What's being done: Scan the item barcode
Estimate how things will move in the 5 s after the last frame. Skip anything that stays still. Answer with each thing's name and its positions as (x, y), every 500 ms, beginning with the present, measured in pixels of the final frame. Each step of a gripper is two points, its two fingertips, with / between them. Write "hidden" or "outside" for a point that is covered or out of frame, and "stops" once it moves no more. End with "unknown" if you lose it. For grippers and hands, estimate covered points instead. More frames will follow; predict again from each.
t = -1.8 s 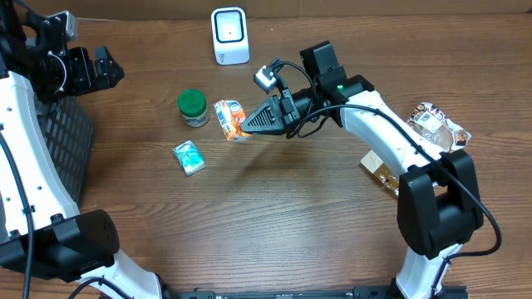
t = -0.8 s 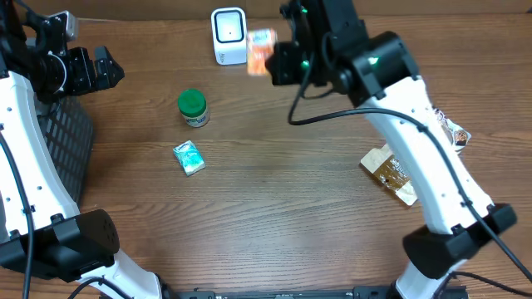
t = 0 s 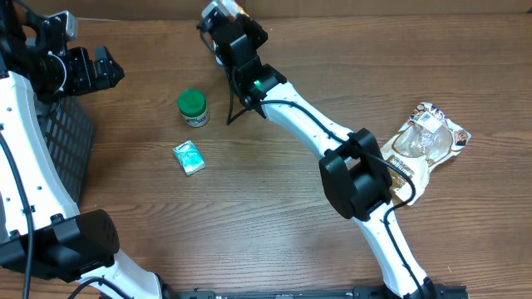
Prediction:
orange tissue packet: (237, 14) (237, 28) (239, 27) (288, 59) (337, 90) (386, 121) (377, 121) (369, 121) (360, 120) stops
robot's right gripper: (242, 21)/(242, 21) (249, 35)/(249, 35) (248, 26)/(248, 26) (250, 33)/(250, 33) (332, 51)/(332, 51) (391, 124)/(391, 124) (375, 144)/(400, 158) (367, 100)/(394, 114) (367, 105)/(395, 118) (352, 110)/(382, 120) (352, 110)/(382, 120)

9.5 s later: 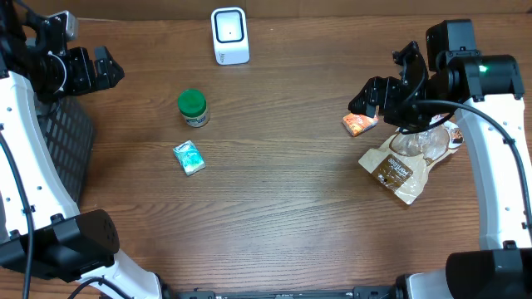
robot's right gripper: (353, 109)/(383, 119) (353, 110)/(383, 119) (353, 110)/(383, 119) (353, 110)/(383, 119) (353, 110)/(383, 119) (350, 111)/(381, 119) (340, 112)/(371, 118) stops

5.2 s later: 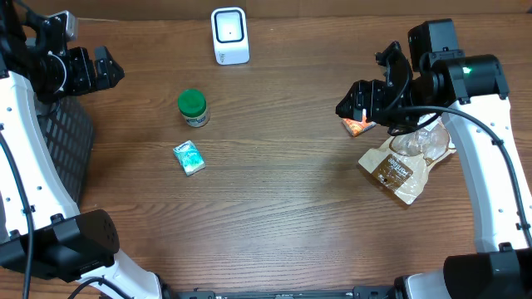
teal tissue packet: (189, 158) (189, 158) (189, 158) (189, 158) (189, 158) (189, 158) (189, 158) (187, 160) (198, 134) (219, 93) (249, 39)
robot's right gripper: (340, 112)/(371, 118) (340, 112)/(371, 118) (340, 113)/(372, 118) (337, 109)/(368, 114) (258, 98)/(288, 94) (203, 148)/(220, 141) (195, 156)/(207, 150) (196, 162)/(199, 161) (208, 171)/(208, 171) (246, 88)/(246, 88) (261, 48)/(261, 48)

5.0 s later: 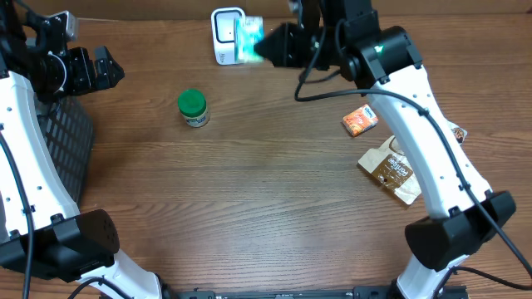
teal tissue packet: (249, 39) hidden (242, 15) (234, 27) hidden (352, 73) (367, 114) (374, 139) stops
robot's right gripper: (261, 48)/(261, 48) outside (248, 21)/(248, 21) (242, 31)/(242, 31) (249, 22)/(249, 22) (366, 84)/(366, 84) (373, 118)/(375, 119) (345, 88)/(382, 96) (212, 72)/(250, 55) (187, 95)/(219, 75) (181, 111)/(208, 89)

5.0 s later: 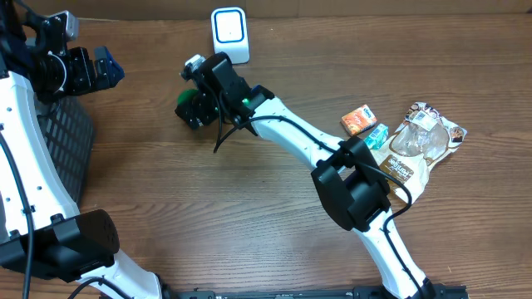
jar with green lid: (194, 108) (194, 108) (196, 113) (218, 120) (257, 125) (273, 134) (272, 135) (271, 135) (271, 135) hidden (268, 141)
robot's right gripper: (181, 111)/(208, 89) (179, 119)/(203, 96) (184, 114)/(199, 99) (207, 115)/(225, 100) (259, 110)/(282, 104) (262, 130)/(289, 125) (250, 131)/(287, 121) (256, 131)/(286, 127) (264, 133)/(285, 130) (261, 145)/(276, 126) (250, 141)/(273, 110)

